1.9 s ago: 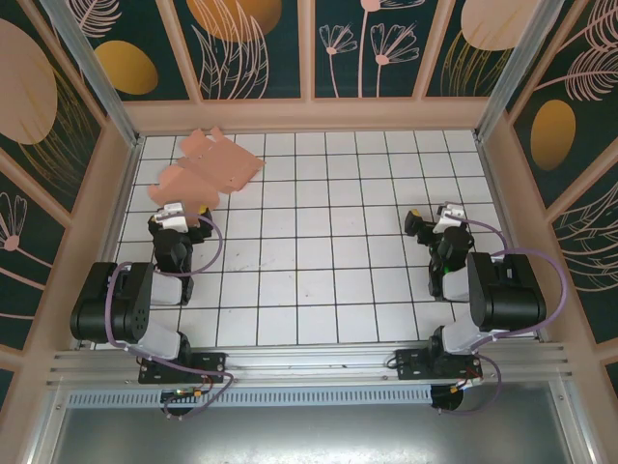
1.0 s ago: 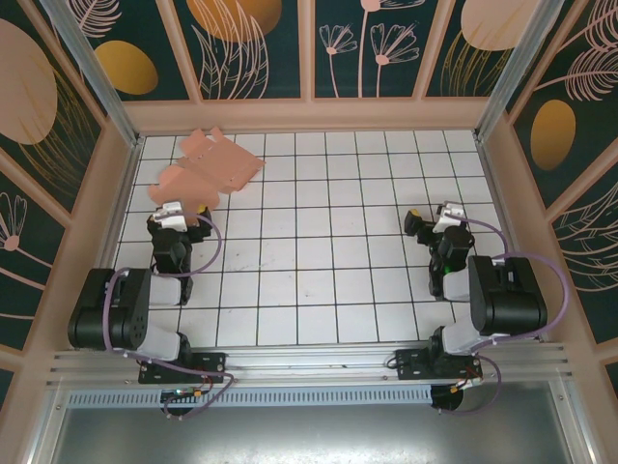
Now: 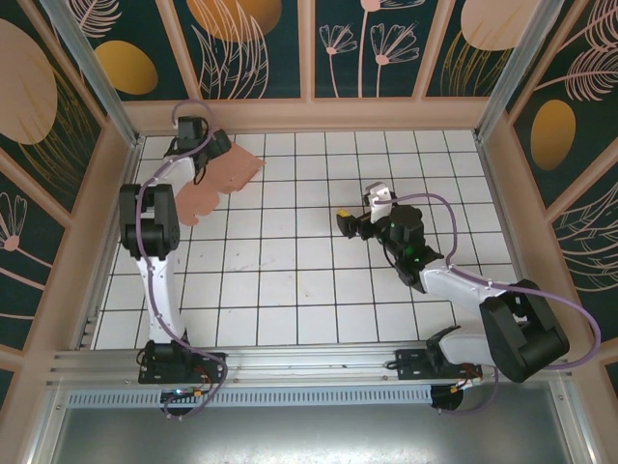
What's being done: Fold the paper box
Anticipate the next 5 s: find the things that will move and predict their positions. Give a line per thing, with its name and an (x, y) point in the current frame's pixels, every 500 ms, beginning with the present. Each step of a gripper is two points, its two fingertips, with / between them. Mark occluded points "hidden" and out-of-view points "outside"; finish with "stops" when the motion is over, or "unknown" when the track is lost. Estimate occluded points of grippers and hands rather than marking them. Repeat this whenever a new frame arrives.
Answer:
pink paper box: (205, 176) (222, 190) (240, 204) (257, 216) (272, 226) (287, 235) (294, 237) (297, 234) stops
robot's left gripper: (194, 154)/(220, 141) (215, 163)/(239, 152) (242, 189)/(268, 184) (273, 208)/(297, 208) (305, 228)/(330, 228) (286, 227)/(296, 226) (287, 236)/(288, 236) (291, 234)/(291, 234) stops
robot's right gripper: (342, 209)/(372, 195) (343, 211)/(373, 197) (345, 210)/(377, 200) (360, 203)/(389, 206) (363, 206)/(390, 214) (358, 210)/(382, 218) (347, 224)/(365, 234) (340, 225)/(351, 234) (340, 222)/(352, 231) (337, 225)/(356, 233) (332, 227)/(354, 235)

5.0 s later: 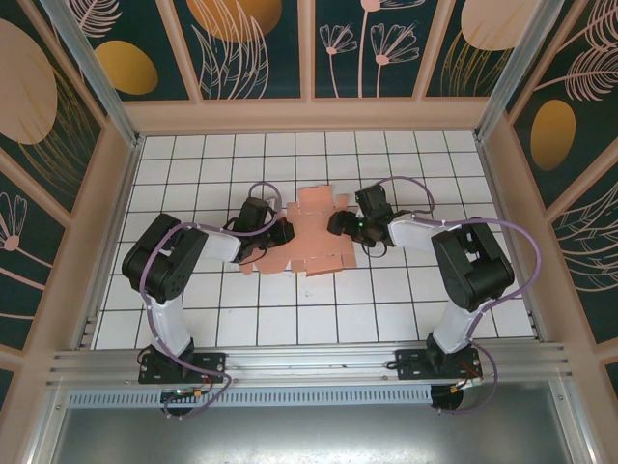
pink paper box: (299, 233) (298, 232) (296, 231) (305, 230) (317, 221) (319, 219) (318, 220) (311, 220) (305, 220) stops
robot's left gripper: (292, 233)/(292, 233) (292, 233)/(293, 233) (293, 233)/(294, 233) (283, 236)/(301, 231) (253, 232)/(281, 223) (252, 234)/(280, 225) (253, 235)/(281, 226) (275, 182)/(300, 175) (312, 162)/(329, 160) (319, 165)/(334, 164) (313, 167)/(334, 166)
robot's right gripper: (332, 227)/(354, 235) (324, 223)/(344, 230) (330, 217)/(337, 220) (344, 221)/(344, 221) (362, 212)/(362, 212) (364, 214)/(364, 214) (361, 212)/(361, 212) (351, 202)/(352, 202) (348, 198)/(348, 198) (344, 200)/(345, 200) (343, 201)/(344, 201)

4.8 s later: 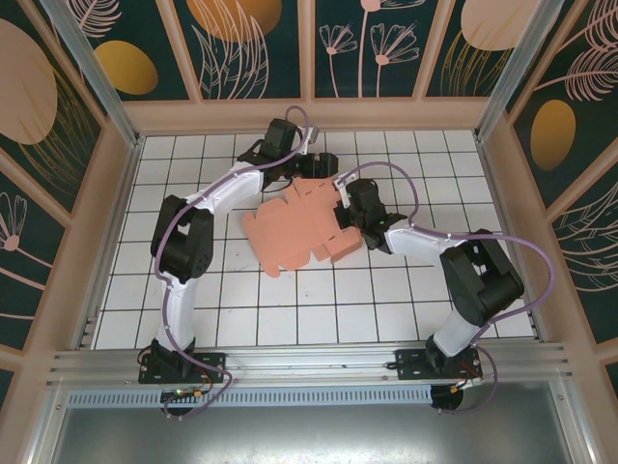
robot's left gripper: (315, 167)/(336, 166) (321, 171)/(335, 170) (331, 184)/(340, 180) (333, 182)/(341, 179) (320, 185)/(338, 179) (285, 166)/(305, 173) (280, 192)/(295, 199) (292, 194)/(293, 195) (286, 203)/(286, 203) (293, 206)/(294, 207) (294, 203)/(295, 205)

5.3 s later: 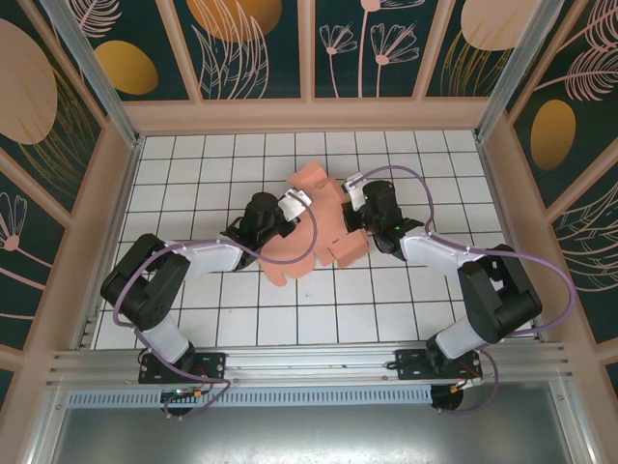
pink paper box: (305, 226) (306, 224) (308, 224) (313, 224) (315, 226) (308, 234) (302, 240) (300, 242) (300, 246) stops
robot's left gripper: (295, 200)/(297, 202) (296, 204)/(299, 208) (250, 169)/(282, 179) (240, 179)/(269, 178) (232, 182)/(257, 173) (222, 188)/(244, 177) (250, 190)/(263, 185) (262, 200)/(271, 198) (271, 210)/(279, 208) (266, 211)/(277, 211) (269, 212)/(278, 214)
robot's right gripper: (347, 203)/(347, 203) (346, 203)/(347, 203) (350, 200)/(350, 199) (344, 197)/(344, 197) (333, 190)/(333, 190) (311, 208)/(311, 208) stops

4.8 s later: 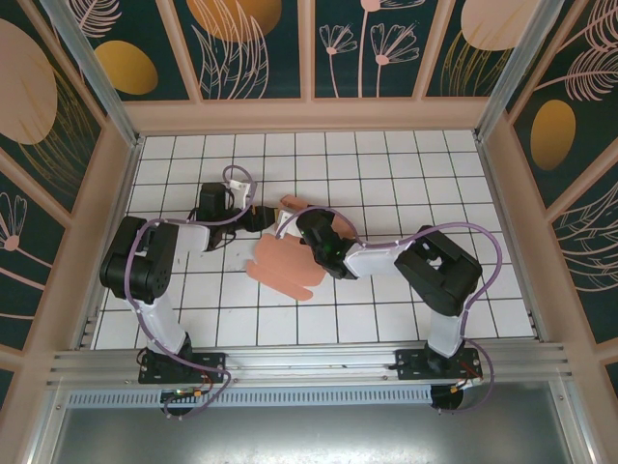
pink paper box: (299, 248) (299, 248) (298, 246) (295, 242) (291, 241) (289, 240) (289, 237) stops
robot's right gripper: (311, 208)/(311, 208) (310, 208)/(310, 208) (310, 208)/(310, 208) (308, 206)/(308, 206) (304, 204)/(304, 204) (296, 203)/(296, 203) (299, 202)/(299, 202) (298, 200)/(298, 200) (297, 202)/(297, 202) (296, 204)/(296, 204) (295, 207)/(296, 201)

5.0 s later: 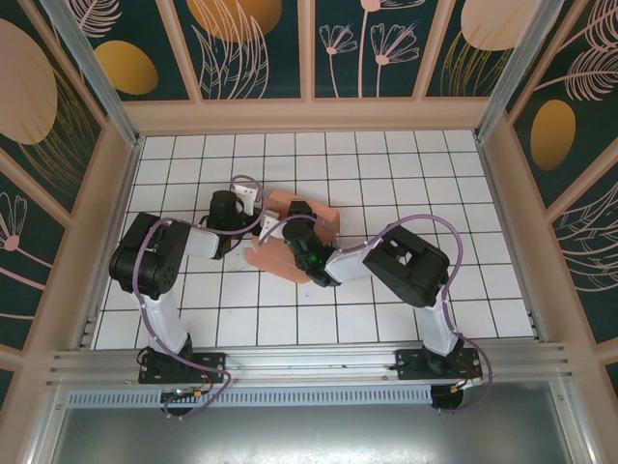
pink paper box: (293, 236) (291, 235) (291, 240) (297, 244) (303, 248) (306, 250) (304, 250) (301, 249) (302, 244) (306, 235) (311, 225)
robot's left gripper: (271, 213)/(272, 213) (271, 213)/(271, 213) (270, 216)/(271, 216) (287, 221)/(290, 223) (289, 225)/(291, 226) (290, 222)/(293, 225) (290, 215)/(296, 219) (293, 213)/(299, 216) (298, 215)/(298, 215) (298, 212)/(298, 213) (297, 198)/(297, 198)
robot's right gripper: (295, 207)/(296, 201) (279, 216)/(291, 194) (299, 180)/(325, 167) (307, 199)/(325, 197) (301, 208)/(314, 208) (299, 205)/(310, 206) (298, 207)/(308, 207) (298, 208)/(307, 208) (297, 207)/(307, 208) (307, 201)/(323, 203) (356, 183)/(370, 188)

